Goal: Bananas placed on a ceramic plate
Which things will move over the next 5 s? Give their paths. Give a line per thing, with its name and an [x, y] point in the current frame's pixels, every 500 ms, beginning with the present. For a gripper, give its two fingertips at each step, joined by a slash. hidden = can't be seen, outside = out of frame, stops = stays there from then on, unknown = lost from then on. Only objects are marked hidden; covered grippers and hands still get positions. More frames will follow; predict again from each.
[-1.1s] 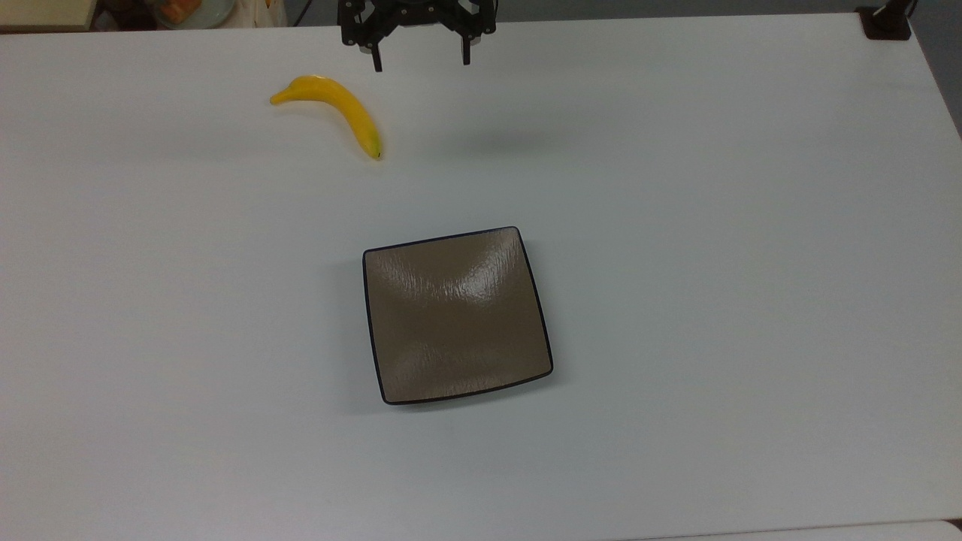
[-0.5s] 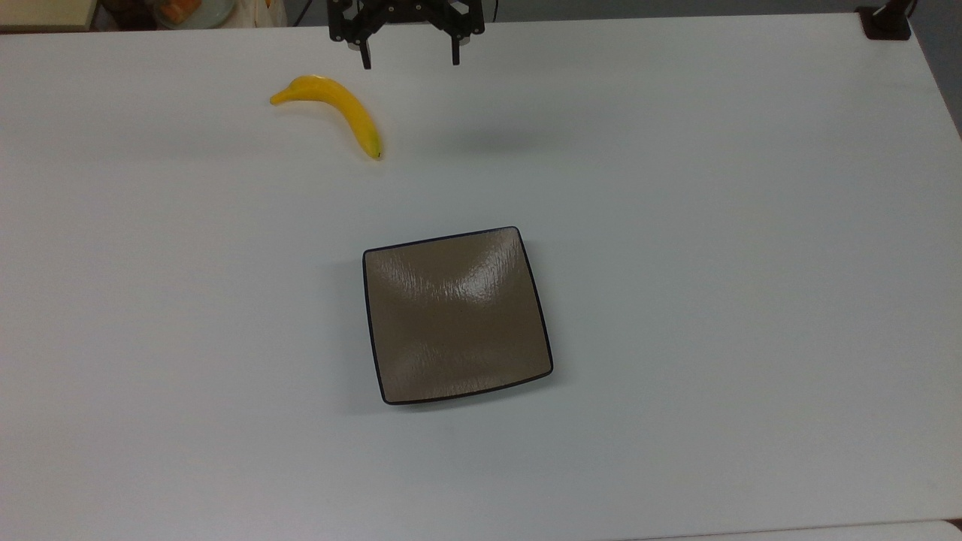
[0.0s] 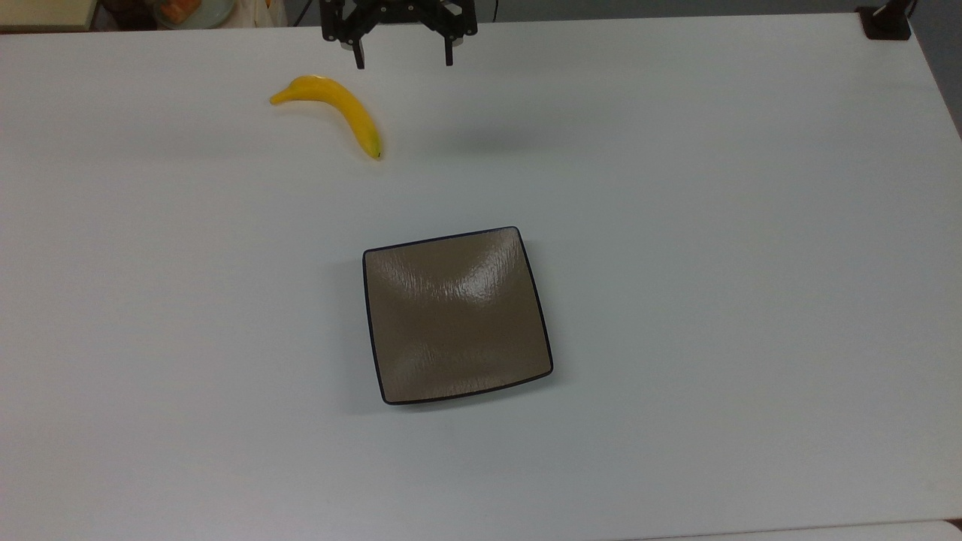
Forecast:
yellow banana: [338, 107] [338, 107] [338, 107] [338, 107] [338, 107] [338, 107] [338, 107] [338, 107] [334, 105] [339, 107] [365, 119]
gripper: [364, 62]/[444, 59] [357, 62]/[437, 59] [345, 44]/[421, 35] [316, 37]/[379, 9] [306, 61]/[361, 27] [303, 92]/[352, 58] [314, 105]/[359, 71] [325, 104]/[354, 82] [333, 99]/[347, 88] [341, 103]/[356, 92] [363, 109]/[383, 100]

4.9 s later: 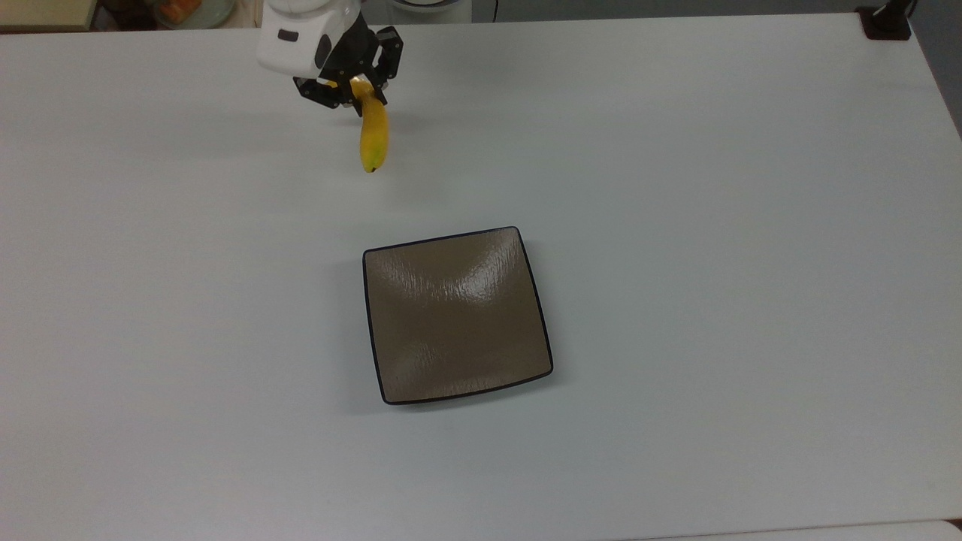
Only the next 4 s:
yellow banana: [362, 117] [382, 133] [416, 206] [447, 292] [476, 318] stops
gripper: [361, 109]/[380, 99] [380, 121]/[402, 114] [419, 184]/[442, 181] [440, 253]/[480, 258] [425, 257]/[497, 265] [407, 196]/[483, 197] [395, 127]/[469, 127] [404, 87]/[478, 86] [366, 80]/[442, 83]

